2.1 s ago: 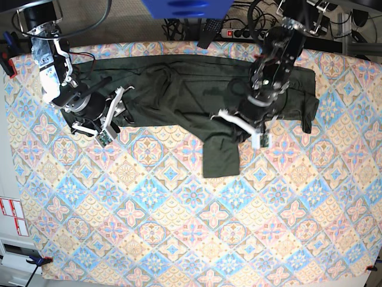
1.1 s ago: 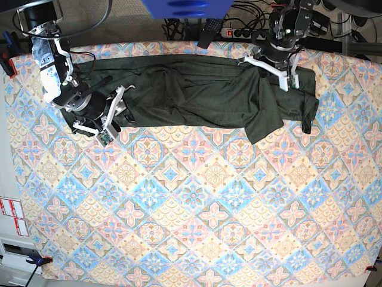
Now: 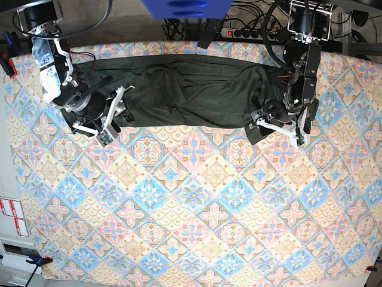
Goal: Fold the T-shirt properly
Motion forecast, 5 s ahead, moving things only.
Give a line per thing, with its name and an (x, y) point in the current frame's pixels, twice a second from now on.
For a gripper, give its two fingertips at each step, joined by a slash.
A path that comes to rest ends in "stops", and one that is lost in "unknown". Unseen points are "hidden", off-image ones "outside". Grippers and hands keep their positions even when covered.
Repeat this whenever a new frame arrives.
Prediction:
dark green T-shirt: (190, 93) (189, 93) (189, 92) (189, 92) (189, 92) (189, 92) (189, 92) (192, 93) (207, 99) (196, 97) (184, 96)
robot's left gripper: (280, 120)/(259, 128) (268, 122)/(265, 123) (294, 117)/(293, 117) (312, 97)/(311, 97) (327, 84)/(307, 99) (321, 93)/(299, 104) (311, 93)/(294, 99) (299, 101)/(296, 102) (333, 115)/(331, 116) (297, 113)/(294, 114) (255, 110)/(252, 110)
robot's right gripper: (129, 113)/(118, 121) (129, 113)/(118, 121) (129, 113)/(118, 121) (129, 113)/(118, 121) (129, 113)/(118, 121) (129, 113)/(118, 121) (130, 114)/(119, 122) (129, 114)/(118, 121) (129, 113)/(118, 121) (129, 114)/(118, 122) (114, 125)/(102, 131)

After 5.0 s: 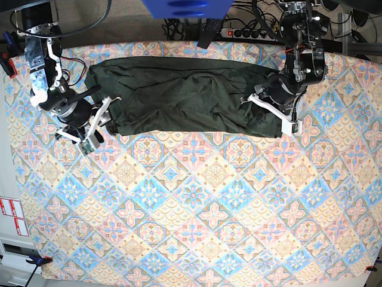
robot's left gripper: (255, 110)/(252, 110) (229, 110)/(226, 110) (245, 110)/(230, 109) (299, 116)/(283, 120) (298, 114)/(282, 118) (298, 114)/(282, 118) (297, 111)/(281, 116) (294, 112)/(277, 116) stops
robot's right gripper: (114, 125)/(102, 131) (103, 122)/(91, 128) (99, 124)/(87, 129) (92, 103)/(78, 109) (103, 92)/(88, 96) (125, 86)/(111, 92) (114, 97)/(99, 102) (106, 87)/(89, 91) (111, 91)/(95, 95) (137, 89)/(122, 93) (143, 87)/(137, 89)

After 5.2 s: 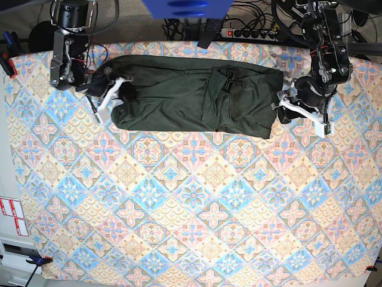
dark green T-shirt: (192, 95) (172, 108) (172, 108) (185, 107) (197, 106) (201, 104) (204, 104) (205, 104) stops
robot's left gripper: (295, 112)/(278, 116) (295, 113)/(279, 117) (301, 113)/(286, 117) (299, 100)/(291, 103) (304, 94)/(297, 97) (304, 94)/(296, 97) (304, 94)/(296, 97) (303, 94)/(296, 97) (303, 94)/(296, 97) (303, 94)/(295, 97) (298, 94)/(290, 97)
robot's right gripper: (134, 89)/(133, 90) (107, 119)/(105, 119) (110, 107)/(108, 107) (156, 118)/(155, 119) (188, 111)/(187, 112) (201, 110)/(200, 112) (219, 94)/(218, 95) (219, 113)/(218, 115) (222, 107)/(219, 114) (175, 123)/(169, 131) (174, 116)/(167, 123)

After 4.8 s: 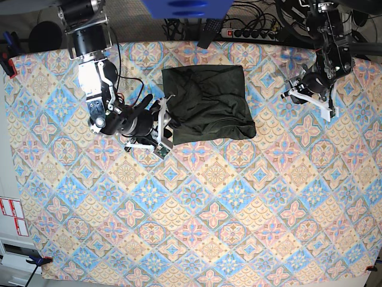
robot's left gripper: (299, 94)/(291, 97) (298, 94)/(290, 97) (298, 94)/(290, 97) (298, 94)/(290, 97) (299, 94)/(291, 97) (298, 112)/(289, 114) (236, 127)/(226, 126) (222, 92)/(214, 90) (235, 80)/(228, 77) (220, 69)/(213, 66) (212, 69)/(211, 69)
robot's right gripper: (174, 119)/(167, 127) (176, 115)/(168, 124) (183, 107)/(176, 115) (191, 118)/(190, 119) (208, 85)/(208, 87) (198, 124)/(194, 132) (178, 120)/(173, 126) (155, 129)/(149, 134) (166, 121)/(161, 127) (196, 123)/(194, 128) (211, 121)/(209, 123)

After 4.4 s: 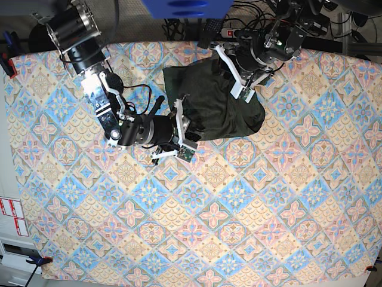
dark green T-shirt: (212, 102) (210, 102) (209, 103) (201, 107) (191, 113) (188, 113) (188, 114) (186, 118) stops
robot's left gripper: (222, 70)/(215, 67) (213, 69)/(212, 68) (217, 69)/(216, 69) (225, 88)/(225, 88) (221, 118)/(220, 118) (232, 93)/(231, 92) (220, 114)/(220, 114) (218, 132)/(217, 132) (211, 104)/(210, 103) (206, 91)/(205, 91) (212, 89)/(212, 89)
robot's right gripper: (196, 121)/(193, 128) (210, 119)/(209, 121) (204, 117)/(203, 120) (165, 124)/(164, 125) (151, 112)/(150, 114) (129, 109)/(127, 111) (141, 99)/(140, 101) (130, 101)/(129, 103) (153, 91)/(152, 93) (161, 91)/(159, 93) (142, 87)/(140, 88)

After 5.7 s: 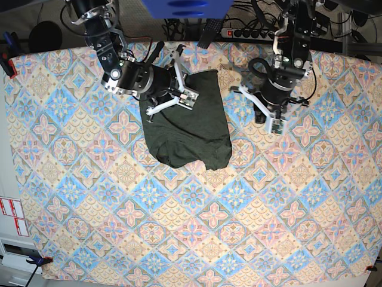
dark green T-shirt: (186, 120) (186, 120) (187, 120) (170, 126) (130, 137) (103, 144) (98, 146) stops
robot's left gripper: (251, 114)/(250, 114) (295, 124)/(294, 124) (295, 122)/(294, 123) (295, 123)/(294, 123) (294, 122)/(294, 122) (294, 122)/(293, 122) (278, 110)/(278, 110) (268, 87)/(267, 87) (266, 84)/(265, 83) (265, 80)/(265, 80) (262, 80)/(261, 80)
robot's right gripper: (183, 87)/(182, 90) (215, 103)/(214, 106) (217, 98)/(216, 99) (205, 99)/(204, 99) (151, 120)/(151, 120) (128, 125)/(128, 125) (117, 125)/(116, 125) (91, 88)/(91, 88) (94, 126)/(94, 126) (117, 123)/(117, 123) (120, 132)/(120, 132)

